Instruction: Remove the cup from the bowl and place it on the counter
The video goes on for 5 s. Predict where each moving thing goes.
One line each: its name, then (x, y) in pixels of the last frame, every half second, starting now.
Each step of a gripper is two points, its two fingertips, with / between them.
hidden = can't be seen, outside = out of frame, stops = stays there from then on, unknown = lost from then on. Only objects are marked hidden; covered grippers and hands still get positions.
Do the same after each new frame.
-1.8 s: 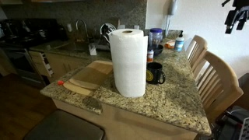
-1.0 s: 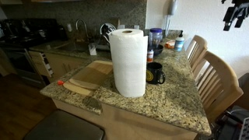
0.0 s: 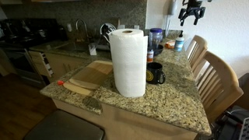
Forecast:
gripper: (194, 25)/(182, 26) (192, 29)/(181, 27) (191, 27)/(180, 26) (183, 30)/(173, 31) (181, 30)/(171, 31) (172, 29)/(162, 29) (173, 29)/(163, 29) (163, 36)/(153, 36) (163, 35)/(153, 36) (167, 32)/(156, 32) (166, 40)/(156, 40)

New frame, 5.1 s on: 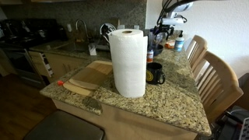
clear plastic cup with dark base: (154, 40) (154, 40) (154, 40) (154, 40) (154, 37) (155, 29) (165, 21) (173, 22) (171, 30) (170, 38) (177, 45)
gripper: (166, 40)/(156, 40) (166, 39)/(155, 39) (166, 39)/(156, 39) (163, 40)/(159, 40) (161, 39)/(159, 39) (158, 20)/(157, 20) (180, 11)/(178, 11) (174, 13)/(172, 14) (166, 27)/(164, 28) (176, 29)/(174, 30) (185, 38)/(183, 38)

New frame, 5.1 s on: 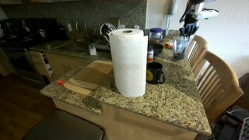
clear plastic cup with dark base: (179, 48) (187, 50) (193, 53) (194, 54) (192, 54) (182, 55) (181, 59) (183, 56) (188, 56) (193, 57) (189, 56)
gripper: (187, 41)/(185, 41) (195, 44)/(193, 44) (204, 53)/(198, 54) (208, 54)/(199, 55) (199, 52)/(196, 52) (185, 48)/(183, 49) (187, 54)/(186, 55) (191, 53)/(189, 53) (201, 50)/(199, 50) (208, 52)/(206, 53) (192, 49)/(190, 50)

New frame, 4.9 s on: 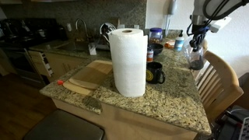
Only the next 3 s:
clear plastic cup with dark base: (194, 57) (178, 54) (177, 53) (170, 58) (171, 63) (171, 63) (169, 63)
gripper: (196, 51)/(195, 52) (188, 44)/(187, 45) (192, 45)/(191, 45) (178, 50)/(176, 50) (177, 43)/(175, 43) (179, 40)/(173, 40) (179, 40)/(173, 40)

